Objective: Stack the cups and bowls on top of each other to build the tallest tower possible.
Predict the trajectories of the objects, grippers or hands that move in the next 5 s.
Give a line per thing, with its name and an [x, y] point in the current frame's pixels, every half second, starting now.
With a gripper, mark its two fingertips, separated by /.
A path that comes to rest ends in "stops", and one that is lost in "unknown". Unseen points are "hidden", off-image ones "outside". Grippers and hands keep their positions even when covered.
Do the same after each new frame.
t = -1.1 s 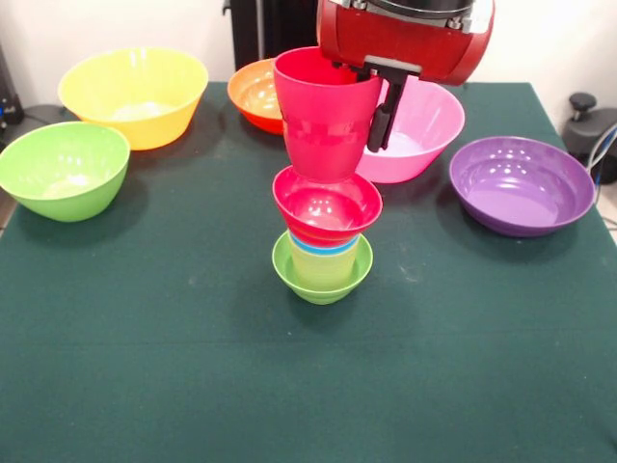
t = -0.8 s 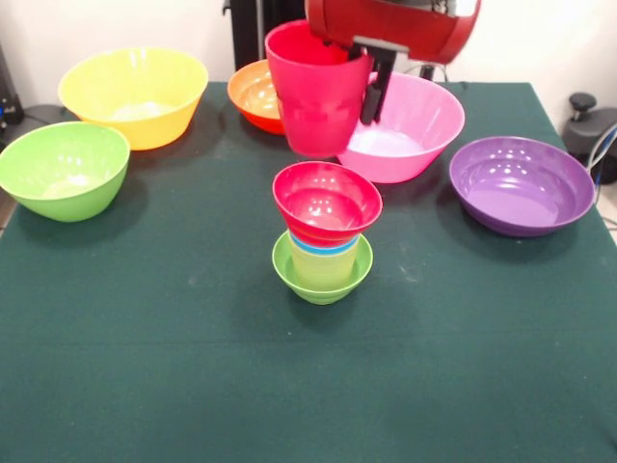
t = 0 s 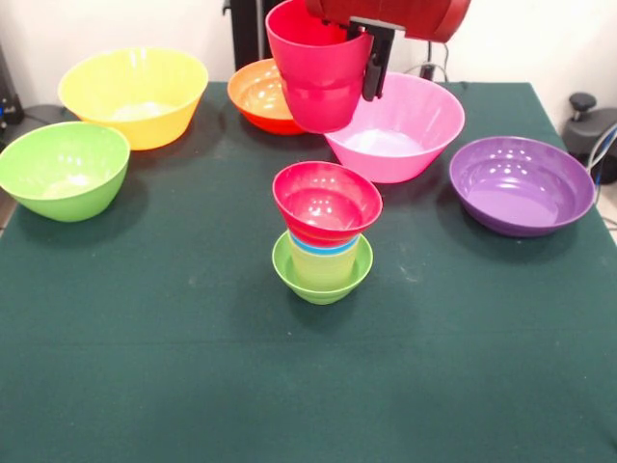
pink plastic cup: [319, 64] [317, 84] [315, 109] [319, 114] [320, 119] [318, 130] [316, 144] [319, 151] [323, 155] stops
gripper: [365, 95]/[365, 95] [362, 122]/[362, 122] [359, 142]/[359, 142] [361, 147]/[361, 147] [361, 148]/[361, 148] [358, 158]/[358, 158] [355, 172]/[355, 172] [357, 179]/[357, 179] [363, 181]/[363, 181] stops

